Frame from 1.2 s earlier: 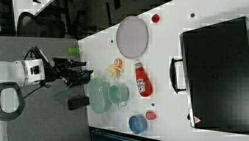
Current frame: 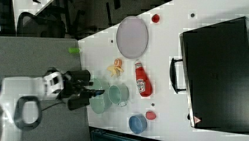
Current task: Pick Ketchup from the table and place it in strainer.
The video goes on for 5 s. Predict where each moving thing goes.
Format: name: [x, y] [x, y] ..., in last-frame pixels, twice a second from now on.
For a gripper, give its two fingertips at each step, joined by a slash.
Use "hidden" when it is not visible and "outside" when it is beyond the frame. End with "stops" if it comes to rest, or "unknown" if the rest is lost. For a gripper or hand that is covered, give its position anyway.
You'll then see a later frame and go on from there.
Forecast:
red ketchup bottle: [143, 79] [143, 79] [143, 79] [143, 79] [140, 79] [137, 79] [122, 79] [87, 80] [80, 90] [85, 98] [95, 98]
black robot gripper: [93, 83]/[104, 92] [109, 83]/[118, 89] [124, 83]/[131, 87] [140, 83]/[145, 85] [140, 83]/[144, 85] [139, 83]/[142, 85] [124, 85]/[128, 86] [89, 87]/[93, 88] [82, 98]/[85, 98] [85, 105]/[88, 106] [89, 101]/[93, 102]

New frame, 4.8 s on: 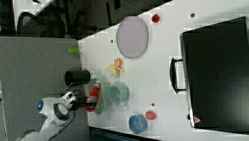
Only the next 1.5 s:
red ketchup bottle: [93, 97] [98, 98] [100, 99] [100, 99]
black robot gripper: [92, 104]/[95, 105] [84, 96]/[91, 97] [81, 88]/[91, 91] [85, 79]/[96, 86]

